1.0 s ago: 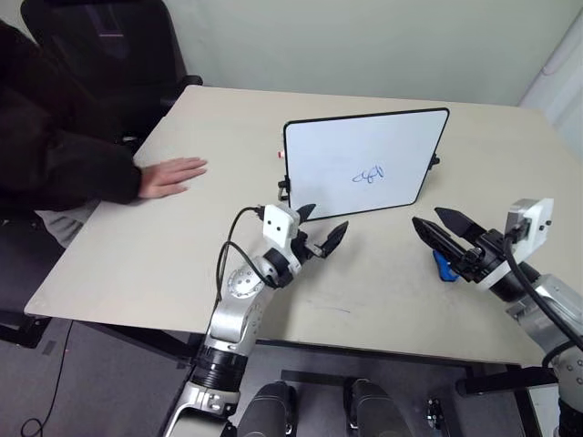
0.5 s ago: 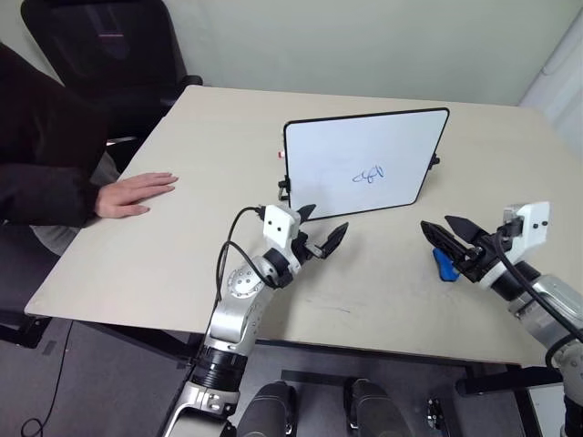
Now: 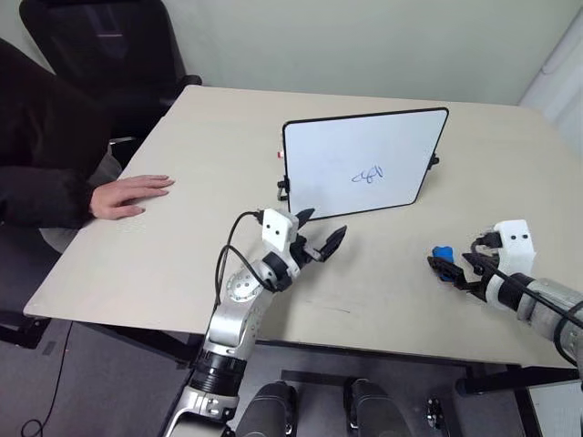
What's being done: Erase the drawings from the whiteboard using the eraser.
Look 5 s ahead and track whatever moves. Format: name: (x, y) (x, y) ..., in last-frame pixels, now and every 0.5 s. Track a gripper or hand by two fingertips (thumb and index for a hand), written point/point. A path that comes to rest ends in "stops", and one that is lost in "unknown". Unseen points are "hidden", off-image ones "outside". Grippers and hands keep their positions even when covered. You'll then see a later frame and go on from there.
blue eraser: (446, 264) (446, 264) (438, 253) (424, 236) (372, 186) (353, 186) (361, 179) (369, 178) (372, 179) stops
right gripper: (427, 258)/(462, 254) (430, 266)/(464, 264) (431, 261)/(453, 257) (425, 246)/(439, 240) (373, 197)/(384, 189) (356, 194)/(366, 184) (361, 187)/(371, 176) (365, 186)/(375, 174) (368, 186)/(378, 174) stops
human hand: (145, 210)/(169, 192) (61, 276)/(60, 282) outside outside outside outside outside outside outside outside outside

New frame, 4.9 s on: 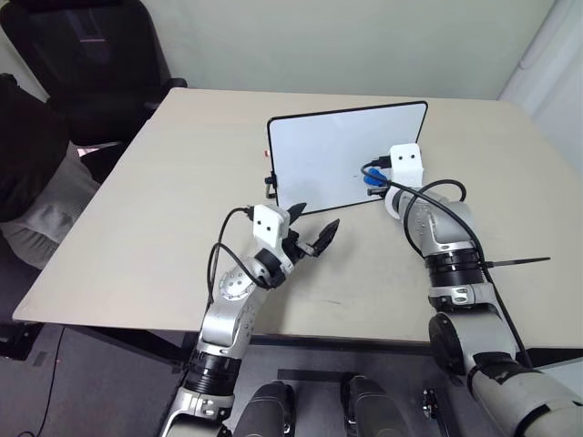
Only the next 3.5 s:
blue eraser: (378, 179) (372, 173) (362, 173) (356, 180) (368, 179) (411, 189) (434, 225) (429, 247)
left gripper: (306, 203)/(340, 218) (307, 202)/(340, 218) (308, 202)/(341, 218) (307, 202)/(340, 217) (305, 201)/(339, 217) (308, 203)/(341, 218) (315, 205)/(348, 222) (319, 207)/(351, 224)
right gripper: (372, 188)/(383, 175) (366, 182)/(377, 169) (357, 182)/(368, 169) (351, 188)/(362, 176) (362, 187)/(373, 174) (407, 197)/(419, 188) (431, 234)/(444, 228) (423, 252)/(446, 248)
human hand: outside outside outside outside outside outside (15, 185)/(3, 180) (30, 160)/(19, 150)

